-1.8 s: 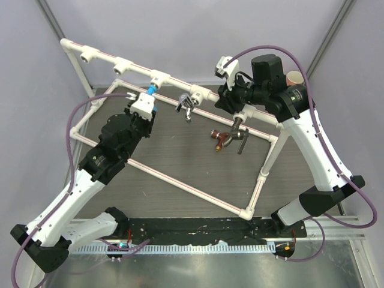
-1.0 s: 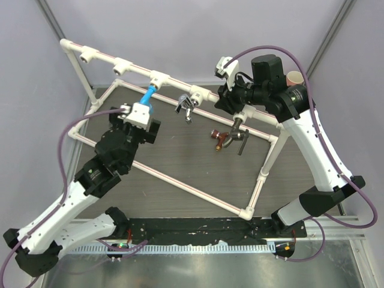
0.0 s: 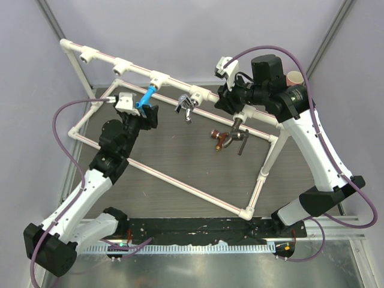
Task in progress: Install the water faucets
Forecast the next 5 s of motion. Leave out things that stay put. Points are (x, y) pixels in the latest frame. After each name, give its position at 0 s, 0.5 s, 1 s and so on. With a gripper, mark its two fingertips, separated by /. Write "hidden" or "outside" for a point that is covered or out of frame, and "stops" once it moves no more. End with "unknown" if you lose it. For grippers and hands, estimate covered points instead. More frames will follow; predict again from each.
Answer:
robot's left gripper: (139, 103)/(156, 105) (141, 101)/(151, 106) (136, 97)/(143, 104) (123, 97)/(148, 111) (117, 116)/(140, 112) (127, 117)/(132, 102) (138, 109)/(137, 93) (139, 107)/(137, 94) (135, 105)/(139, 94) (129, 96)/(143, 94) (125, 101)/(137, 94)

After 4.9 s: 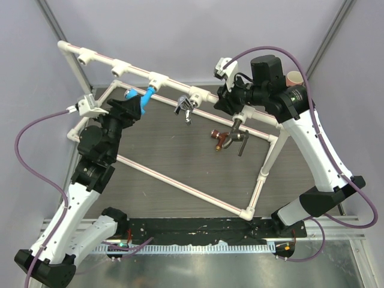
robot's left gripper: (125, 101)/(137, 95) (138, 100)/(143, 95) (140, 96)/(147, 96) (145, 99)/(151, 104) (141, 100)/(157, 116) (112, 105)/(139, 104) (114, 114)/(124, 99) (132, 109)/(134, 91) (141, 108)/(141, 91) (144, 104)/(142, 91) (140, 102)/(140, 96)

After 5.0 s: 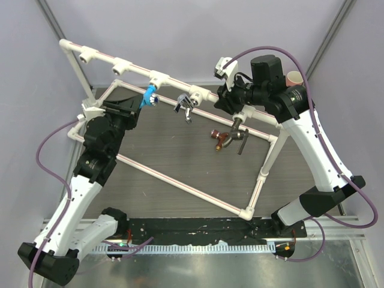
robot's left gripper: (140, 102)/(141, 95) (129, 106)/(138, 96) (140, 109)/(139, 94) (150, 103)/(147, 91) (149, 102)/(148, 96) (142, 106)/(152, 104) (136, 107)/(148, 114) (135, 108)/(145, 124) (101, 103)/(132, 105) (112, 111)/(126, 98) (129, 107)/(139, 96)

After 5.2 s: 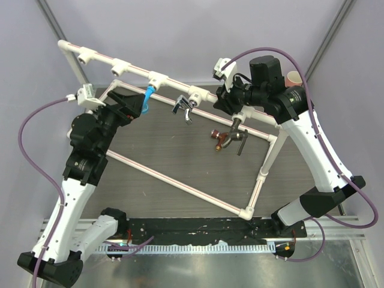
robot's left gripper: (128, 102)/(142, 94) (138, 103)/(150, 106) (140, 102)/(146, 106) (140, 102)/(144, 106) (138, 98)/(157, 113) (113, 98)/(137, 95) (132, 113)/(133, 98) (138, 102)/(136, 93) (136, 99)/(136, 92) (134, 91)/(141, 89) (139, 89)/(150, 93)

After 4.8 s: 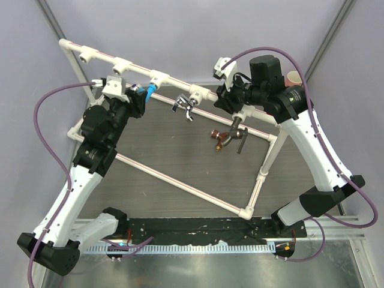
white pipe frame: (176, 123) (176, 123) (176, 124) (176, 124) (176, 124) (176, 124) (175, 124) (175, 123) (178, 114) (180, 109) (180, 110)
blue faucet: (143, 95) hidden hidden (145, 97) (145, 97) (145, 97) (144, 97) (144, 97) (150, 88) (160, 81) (161, 84)
chrome faucet: (184, 105) (184, 105) (183, 107) (183, 107) (183, 106) (183, 106) (183, 107) (182, 106) (188, 95) (200, 85) (201, 87)
dark grey lever faucet: (236, 134) (236, 134) (236, 136) (236, 135) (236, 134) (236, 134) (236, 134) (235, 134) (241, 117) (253, 100) (255, 101)
robot's left gripper: (137, 89)/(148, 91) (144, 90)/(154, 96) (140, 93)/(162, 102) (139, 95)/(159, 97) (142, 96)/(152, 99) (144, 100)/(153, 105) (131, 95)/(159, 102) (88, 110)/(116, 104) (82, 137)/(109, 129) (67, 146)/(91, 133) (68, 145)/(91, 133)
robot's right gripper: (215, 105)/(218, 98) (215, 104)/(219, 98) (215, 106)/(218, 99) (214, 105)/(218, 99) (215, 105)/(218, 99) (216, 106)/(219, 100) (215, 105)/(218, 99) (215, 104)/(218, 97) (220, 91)/(223, 84) (228, 78)/(233, 69) (227, 80)/(241, 68)

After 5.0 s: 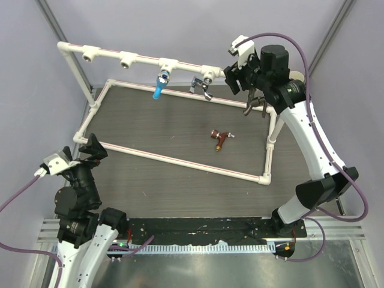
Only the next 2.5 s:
robot's left gripper: (68, 145)/(91, 133) (67, 146)/(90, 133) (65, 152)/(86, 139) (64, 153)/(84, 140) (67, 151)/(88, 139) (71, 147)/(93, 137)
robot's right gripper: (227, 80)/(241, 68) (246, 84)/(268, 73) (318, 113)/(347, 118) (311, 142)/(335, 149) (307, 142)/(329, 151) (306, 142)/(328, 150)

